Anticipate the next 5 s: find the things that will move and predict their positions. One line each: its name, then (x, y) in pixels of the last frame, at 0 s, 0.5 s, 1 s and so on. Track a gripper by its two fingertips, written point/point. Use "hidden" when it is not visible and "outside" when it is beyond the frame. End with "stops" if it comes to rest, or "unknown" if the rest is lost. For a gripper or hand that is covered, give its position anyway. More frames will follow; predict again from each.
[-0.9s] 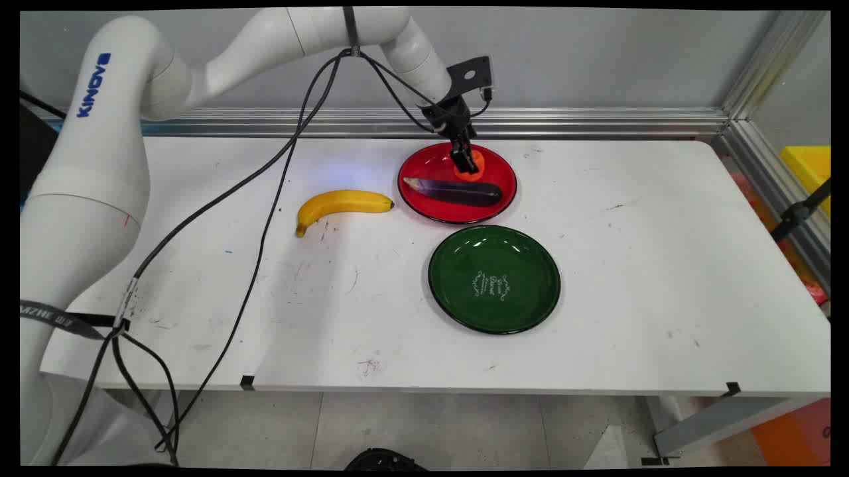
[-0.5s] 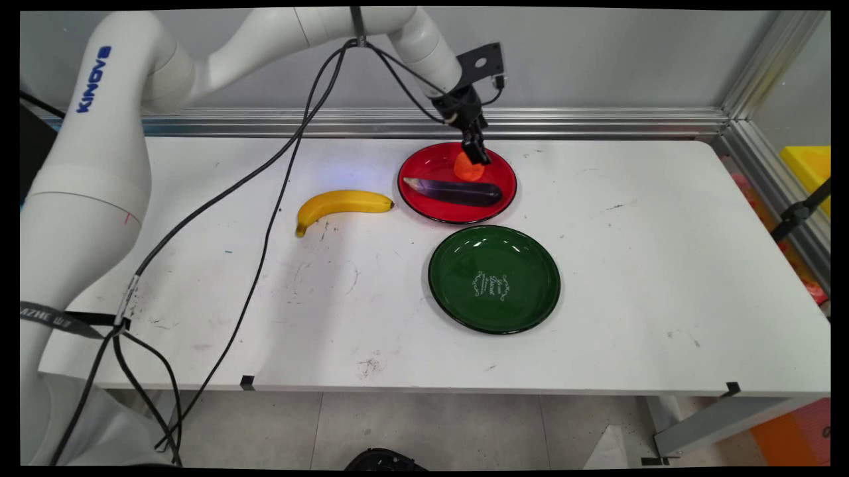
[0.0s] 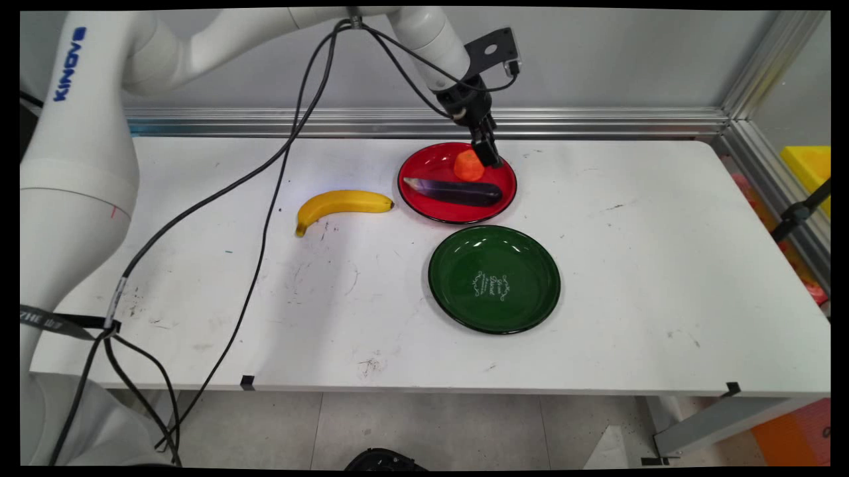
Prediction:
purple eggplant: (454, 192) (454, 192) (454, 192) (454, 192) (454, 192) (454, 192) (454, 192) (453, 191) (452, 188) (464, 178) (479, 199)
black robot gripper: (496, 167)/(490, 148) (477, 195)/(473, 173) (442, 212)/(439, 189) (452, 201)/(449, 180) (473, 191)/(469, 171) (476, 196)/(472, 177) (471, 201)/(468, 185) (469, 201)/(467, 187) (467, 196)/(466, 184) (480, 184)/(477, 172) (500, 207)/(496, 193)

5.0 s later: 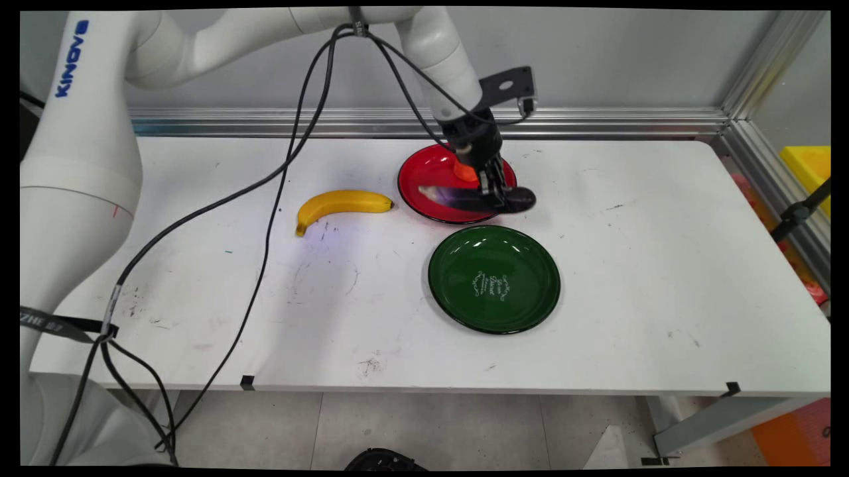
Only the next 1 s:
purple eggplant: (479, 199) (487, 228) (492, 250)
black robot gripper: (500, 207)/(496, 193) (508, 237)/(504, 222) (511, 259)/(508, 244)

